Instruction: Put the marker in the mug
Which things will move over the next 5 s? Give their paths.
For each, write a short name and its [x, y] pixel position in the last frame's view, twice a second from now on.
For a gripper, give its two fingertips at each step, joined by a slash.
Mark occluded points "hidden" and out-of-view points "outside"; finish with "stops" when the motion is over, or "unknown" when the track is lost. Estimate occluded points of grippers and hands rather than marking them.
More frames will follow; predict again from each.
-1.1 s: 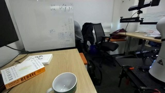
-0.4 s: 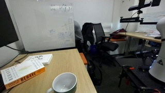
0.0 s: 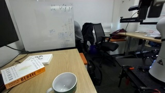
orange marker: hidden hidden hidden hidden hidden hidden hidden hidden hidden [75, 75] [72, 78]
gripper: [141, 19]/[153, 16] [116, 63]/[106, 76] [94, 87]/outside outside outside outside outside outside [75, 71]/[72, 74] [86, 73]/[84, 75] [74, 77]/[70, 78]

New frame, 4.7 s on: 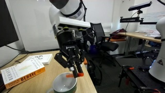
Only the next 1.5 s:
orange marker: [75, 75] [70, 80] [68, 81] [66, 85]
gripper: [81, 76]/[77, 77] [73, 80]/[68, 81] [71, 83]/[66, 84] [73, 80]/[59, 82]

